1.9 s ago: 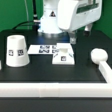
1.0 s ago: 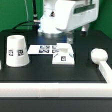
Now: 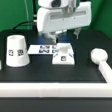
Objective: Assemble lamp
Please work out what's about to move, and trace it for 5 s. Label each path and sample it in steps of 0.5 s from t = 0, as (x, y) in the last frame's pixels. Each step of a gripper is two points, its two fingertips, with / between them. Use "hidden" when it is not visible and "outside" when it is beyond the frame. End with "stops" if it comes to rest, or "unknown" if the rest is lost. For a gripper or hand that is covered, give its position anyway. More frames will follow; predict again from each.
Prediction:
white square lamp base: (63, 55) (63, 55) (63, 55) (63, 55) (63, 55) (63, 55) (66, 58) (78, 68) (86, 73) (91, 75) (95, 77)
gripper: (57, 43)/(73, 40) (55, 43)/(74, 41) (52, 45)/(70, 44) (53, 48)/(71, 47) (54, 49)/(71, 48) (56, 49)/(69, 48) (58, 52)/(72, 51) (69, 61)/(85, 59) (85, 70)/(103, 68) (87, 71)/(105, 69) (84, 71)/(108, 69)

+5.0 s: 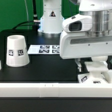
white lamp bulb: (99, 56) (99, 56) (99, 56) (99, 56) (99, 56) (99, 56) (98, 56) (96, 56) hidden hidden hidden
gripper: (84, 71)/(108, 69) (81, 59)/(103, 57) (89, 46)/(109, 45) (89, 46)/(109, 44) (90, 46)/(109, 45) (89, 47)/(108, 45) (89, 49)/(107, 47) (89, 53)/(107, 51) (86, 58)/(104, 57) (86, 60)/(104, 59) (88, 60)/(103, 59)

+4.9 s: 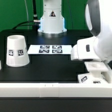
white lamp bulb: hidden (95, 43) (94, 40) (93, 34) (91, 29) (93, 33) (98, 35) (99, 37) (101, 39) (102, 42) (102, 46)
gripper: (88, 60)/(103, 59) (86, 46)/(102, 43) (87, 43)/(103, 40) (84, 36)/(101, 33) (82, 33)/(101, 30) (86, 34)/(105, 32) (90, 35)/(108, 34) (93, 36)/(110, 35) (95, 38)/(111, 37) (96, 42)/outside (96, 45)/outside

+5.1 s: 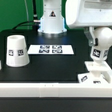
white square lamp base: (95, 77) (95, 76) (95, 76) (94, 75) stops
white lamp bulb: (102, 46) (102, 47) (100, 48) (99, 49) (97, 49) (96, 49) (96, 48) (98, 48) (97, 49) stops
gripper: (96, 46)/(111, 44) (96, 46)/outside (95, 47)/(110, 46) (93, 49)/(109, 48) (92, 46)/(110, 46) (92, 36)/(111, 36) (90, 41)/(108, 39) (91, 44)/(109, 40) (89, 45)/(107, 41) (90, 44)/(105, 41) (88, 44)/(107, 42)

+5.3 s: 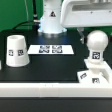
gripper: (87, 43)/(108, 42) (86, 43)/(107, 44) (89, 42)/(106, 45) (87, 41)/(111, 44) (86, 42)/outside (87, 43)/(110, 41) (89, 45)/(105, 40) (97, 46)/(102, 41) (104, 47)/(97, 41) (106, 48)/(91, 42) (103, 48)/(91, 42)

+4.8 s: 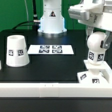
white lamp bulb: (97, 50) (97, 50) (98, 50) (98, 50) (97, 51) (97, 51) (96, 51) (95, 51) (96, 51) (97, 52) (97, 52)
gripper: (104, 48)/(91, 42) (100, 48)/(92, 43) (96, 48)/(97, 43) (92, 47)/(102, 44) (89, 46)/(105, 45) (86, 47)/(107, 46) (86, 45)/(107, 47) (88, 45)/(106, 48) (91, 44)/(107, 48) (87, 45)/(110, 47) (85, 47)/(111, 46)

